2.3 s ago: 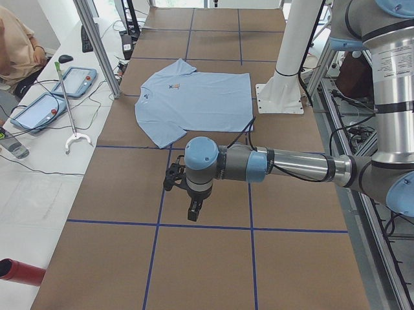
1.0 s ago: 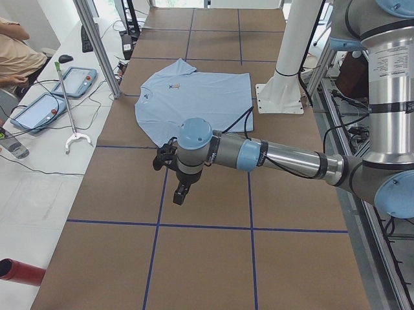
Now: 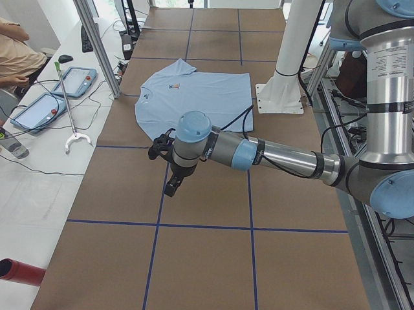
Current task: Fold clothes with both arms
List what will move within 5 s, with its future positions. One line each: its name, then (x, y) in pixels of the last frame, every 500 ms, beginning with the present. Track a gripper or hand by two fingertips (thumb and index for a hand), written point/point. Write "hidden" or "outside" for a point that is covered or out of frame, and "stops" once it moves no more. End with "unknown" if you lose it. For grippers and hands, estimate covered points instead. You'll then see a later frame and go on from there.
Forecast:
robot's right gripper: (192, 10)/(190, 5) (182, 16)/(181, 11) (180, 18)/(179, 13) (179, 22)/(178, 18) (178, 28)/(178, 24) (173, 48)/(173, 43) (177, 59)/(178, 55) (180, 61)/(180, 57) stops

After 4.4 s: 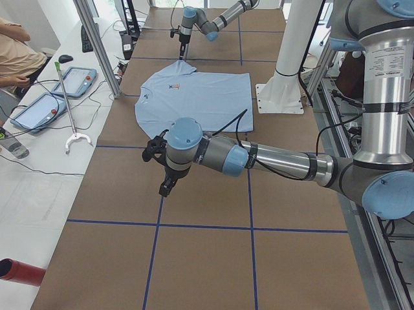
robot's left gripper: (167, 192)/(180, 173) (167, 191)/(180, 171) (166, 190)/(180, 171) (167, 191)/(180, 172) (167, 191)/(180, 172) (166, 190)/(180, 171) (159, 174)/(172, 155) (154, 156)/(161, 139) (153, 157)/(157, 141) (158, 149)/(158, 139) (159, 148)/(158, 140)
robot's right gripper: (181, 61)/(181, 59) (181, 59)/(181, 59) (182, 64)/(182, 64) (178, 77)/(178, 77) (175, 79)/(175, 79) (172, 81)/(172, 79) (164, 70)/(166, 62) (162, 42)/(162, 35) (164, 35)/(164, 29) stops

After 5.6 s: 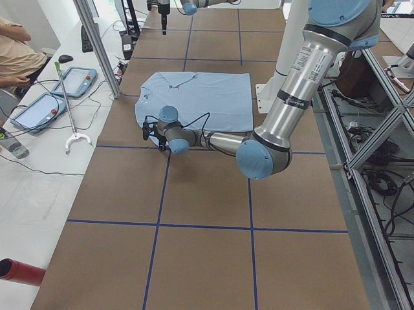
robot's left gripper: (161, 149)/(161, 141) (162, 146)/(162, 145) (161, 137)/(161, 137) (168, 118)/(168, 118) (170, 112)/(170, 112) (171, 113)/(171, 108) (184, 112)/(183, 98) (210, 115)/(210, 100) (234, 119)/(232, 105) (245, 127)/(243, 115) (251, 131)/(249, 121)
robot's right gripper: (165, 35)/(165, 29) (165, 36)/(165, 29) (165, 36)/(165, 30) (165, 36)/(165, 30) (166, 37)/(166, 31) (169, 40)/(169, 34) (188, 47)/(189, 41) (217, 54)/(219, 50) (237, 63)/(239, 60) (240, 65)/(243, 62) (240, 66)/(243, 62)

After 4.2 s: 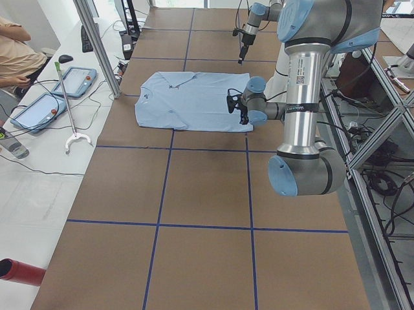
robot's left gripper: (241, 123)/(238, 109) (249, 129)/(246, 119) (252, 131)/(250, 122) (252, 130)/(250, 124) (251, 127)/(251, 126) (251, 122)/(251, 122) (251, 121)/(251, 121) (251, 120)/(251, 120) (251, 120)/(251, 119) (251, 118)/(251, 118) (258, 106)/(258, 106)
robot's right gripper: (240, 64)/(242, 61) (240, 65)/(243, 62) (240, 66)/(243, 62) (240, 66)/(243, 63) (242, 68)/(245, 65) (247, 72)/(250, 68) (248, 76)/(252, 73) (247, 76)/(250, 74) (246, 76)/(249, 73) (248, 75)/(248, 75) (249, 65)/(249, 65)

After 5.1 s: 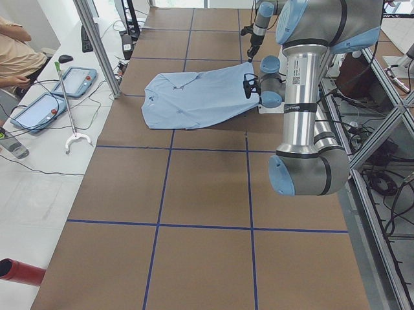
light blue T-shirt: (199, 98) (200, 100) (200, 102) (196, 103) (194, 103) (193, 104) stops
human hand on the left: (26, 78)/(30, 83) (26, 78)/(30, 83) (26, 78)/(30, 83) (28, 83)/(29, 88) (22, 52)/(25, 53) (17, 24)/(22, 20) (24, 31)/(29, 28) (36, 41)/(41, 42) (47, 51)/(52, 55) (49, 54)/(54, 56) (45, 48)/(50, 47)
human hand on the right: outside outside outside outside outside (46, 59)/(51, 60) (46, 58)/(51, 59) (48, 54)/(52, 56) (50, 50)/(54, 53) (56, 46)/(61, 44) (60, 44)/(64, 40)
robot's left gripper: (260, 103)/(260, 103) (264, 84)/(264, 83) (231, 87)/(231, 87) (204, 95)/(204, 94) (185, 112)/(185, 112) (174, 125)/(174, 125) (172, 125)/(172, 125) (171, 125)/(171, 124) (171, 124)/(171, 122) (180, 126)/(183, 114) (203, 131)/(204, 117)
robot's right gripper: (250, 62)/(250, 62) (249, 42)/(249, 42) (227, 42)/(227, 42) (204, 47)/(205, 47) (187, 61)/(187, 61) (182, 65)/(182, 64) (180, 64)/(180, 64) (180, 65)/(180, 65) (177, 67)/(179, 64) (174, 65)/(180, 58) (174, 65)/(180, 58)

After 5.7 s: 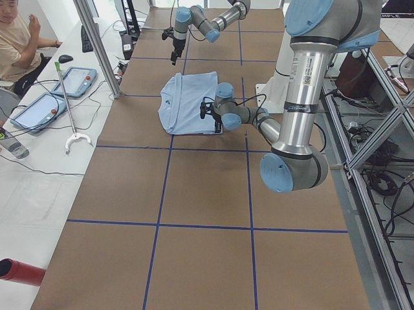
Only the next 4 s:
light blue T-shirt: (191, 105) (191, 105) (190, 105) (188, 108) (180, 116) (172, 122) (166, 124) stops
human hand on the left: (30, 19)/(32, 14) (27, 15)/(28, 10) (25, 13)/(25, 8) (30, 20)/(30, 15) (37, 51)/(40, 50) (42, 71)/(47, 74) (37, 61)/(41, 62) (17, 21)/(18, 16) (9, 14)/(10, 8)
human hand on the right: (59, 45)/(63, 43) (58, 45)/(62, 43) (58, 45)/(62, 43) (58, 45)/(62, 43) (58, 46)/(62, 44) (58, 46)/(61, 44) (50, 41)/(53, 38) (20, 21)/(19, 14) (12, 16)/(10, 8)
robot's left gripper: (216, 132)/(216, 124) (219, 133)/(219, 126) (220, 132)/(220, 132) (207, 139)/(207, 139) (166, 150)/(167, 150) (132, 151)/(132, 151) (126, 151)/(129, 147) (130, 151)/(139, 139) (131, 151)/(140, 139)
robot's right gripper: (175, 65)/(180, 58) (175, 66)/(180, 58) (175, 66)/(180, 58) (174, 65)/(180, 58) (174, 65)/(180, 58) (175, 64)/(180, 57) (177, 68)/(182, 61) (181, 83)/(187, 76) (188, 95)/(191, 89)

